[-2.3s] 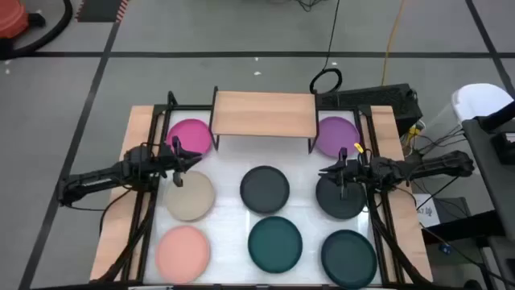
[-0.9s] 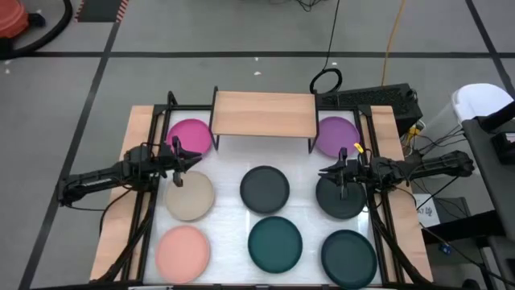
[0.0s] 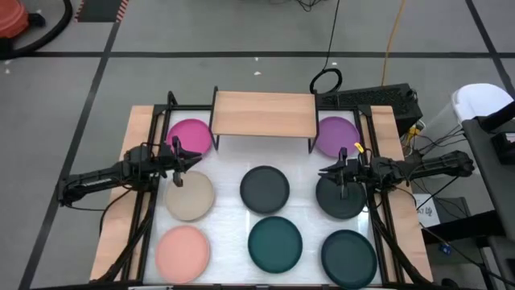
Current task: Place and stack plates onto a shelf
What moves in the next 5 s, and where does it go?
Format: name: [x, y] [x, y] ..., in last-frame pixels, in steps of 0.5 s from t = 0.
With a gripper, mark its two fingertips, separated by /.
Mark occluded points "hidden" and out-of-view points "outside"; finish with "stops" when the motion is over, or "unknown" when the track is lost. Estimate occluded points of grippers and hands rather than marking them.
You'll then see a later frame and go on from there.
purple plate: [337, 137] [337, 137] [337, 137] [337, 137] [337, 137] [337, 137] [337, 137] [337, 137] [340, 134] [344, 129] [318, 122]
robot's right gripper: [318, 175]/[318, 172] [327, 164]/[326, 162] [321, 161]/[321, 159] [306, 173]/[307, 171] [298, 189]/[297, 185] [299, 180]/[301, 172] [322, 160]/[327, 155] [326, 157]/[333, 150] [333, 155]/[335, 153] [330, 145]/[330, 145] [317, 116]/[317, 116]

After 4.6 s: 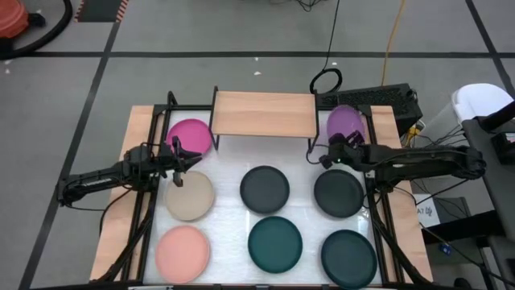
purple plate: [345, 127] [311, 121] [282, 118] [288, 123] [290, 117] stops
robot's left gripper: [202, 155]/[202, 159] [202, 155]/[202, 159] [202, 155]/[202, 159] [202, 155]/[202, 159] [202, 155]/[202, 159] [202, 155]/[202, 159] [202, 155]/[202, 159] [202, 155]/[202, 158] [195, 145]/[195, 149] [201, 151]/[202, 155] [215, 166]/[216, 170]
robot's right gripper: [331, 140]/[331, 140] [304, 118]/[304, 118] [278, 142]/[278, 142] [277, 144]/[277, 141] [278, 137]/[278, 134] [289, 143]/[292, 135] [297, 178]/[298, 170] [302, 179]/[303, 171] stops

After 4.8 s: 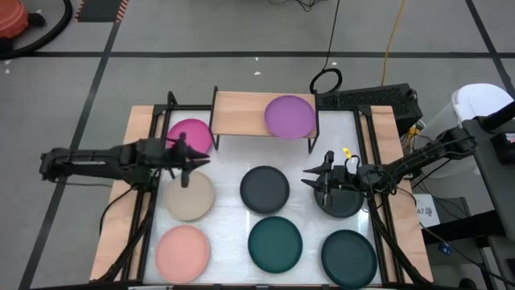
beige plate: [189, 196] [189, 196] [189, 196] [189, 196] [189, 195] [191, 193] [214, 162] [261, 124] [293, 106] [294, 115] [289, 114]
robot's left gripper: [211, 158]/[212, 162] [213, 180]/[214, 183] [212, 197]/[213, 200] [208, 203]/[211, 205] [208, 203]/[210, 206] [208, 208]/[208, 208] [223, 196]/[223, 196] [273, 136]/[273, 136] [285, 130]/[285, 131] [284, 127]/[283, 133] [274, 130]/[275, 138]
robot's right gripper: [301, 180]/[302, 172] [301, 180]/[302, 173] [301, 180]/[302, 172] [301, 180]/[302, 172] [301, 180]/[302, 173] [301, 182]/[301, 174] [310, 184]/[310, 176] [317, 183]/[316, 175] [317, 184]/[316, 175] stops

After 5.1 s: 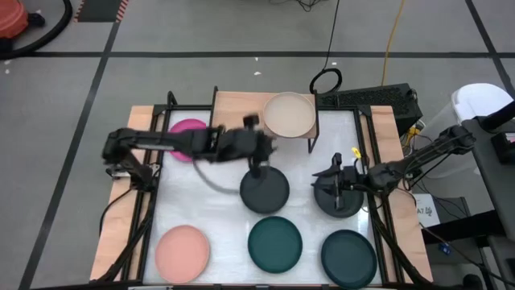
dark gray plate: [339, 193] [339, 193] [339, 193] [339, 193] [339, 192] [337, 186] [320, 182] [300, 159] [291, 128] [289, 108] [289, 112]
robot's left gripper: [277, 141]/[278, 148] [268, 178]/[269, 183] [268, 171]/[269, 177] [268, 171]/[269, 177] [268, 170]/[269, 176] [268, 170]/[269, 176] [267, 174]/[268, 179] [238, 170]/[240, 175] [227, 161]/[229, 166] stops
robot's right gripper: [311, 184]/[311, 176] [309, 185]/[310, 179] [308, 203]/[310, 196] [314, 205]/[316, 199] [317, 203]/[320, 197] [317, 202]/[320, 197] [315, 196]/[315, 195] [296, 189]/[296, 189] [293, 128]/[293, 128] [281, 129]/[281, 129] [280, 132]/[282, 128]

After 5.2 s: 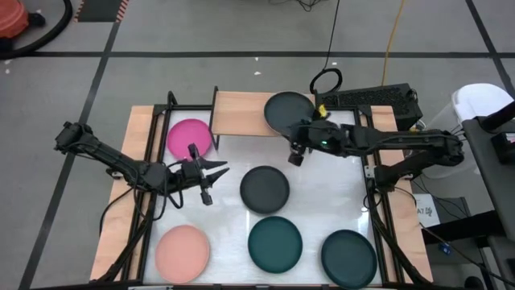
dark gray plate: [265, 189] [265, 189] [265, 189] [265, 189] [265, 188] [265, 187] [267, 182] [269, 171] [282, 128] [288, 115] [291, 113]
robot's left gripper: [229, 164]/[230, 169] [248, 190]/[249, 195] [257, 210]/[256, 215] [252, 212]/[250, 216] [252, 209]/[251, 213] [254, 205]/[252, 209] [253, 203]/[251, 207] [256, 196]/[256, 197] [272, 151]/[272, 151] [277, 124]/[276, 124] [283, 126]/[282, 129]
robot's right gripper: [282, 135]/[285, 129] [294, 173]/[295, 166] [301, 190]/[302, 183] [303, 190]/[303, 182] [303, 190]/[303, 183] [303, 190]/[303, 183] [303, 190]/[303, 183] [304, 191]/[304, 184] [311, 201]/[310, 193] stops

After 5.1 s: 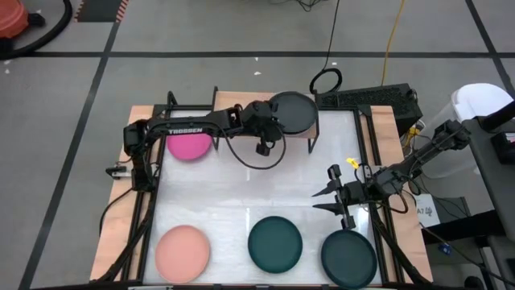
dark teal plate: [349, 259] [349, 259] [349, 259] [349, 259] [349, 259] [349, 259] [348, 258] [343, 256] [340, 255] [322, 228] [302, 194]
robot's left gripper: [284, 127]/[283, 131] [279, 116]/[279, 128] [254, 137]/[256, 149] [252, 163]/[254, 175] [252, 160]/[254, 172] [252, 160]/[254, 172] [253, 162]/[254, 174] [253, 162]/[254, 174] [253, 159]/[254, 171] [250, 155]/[252, 167] [220, 140]/[225, 150]
robot's right gripper: [314, 205]/[312, 197] [313, 206]/[311, 198] [312, 212]/[311, 205] [308, 211]/[307, 204] [312, 229]/[309, 222] [331, 244]/[329, 237] [329, 237]/[327, 231] [333, 233]/[332, 229] [337, 228]/[337, 228] [326, 203]/[326, 203] [314, 148]/[314, 148]

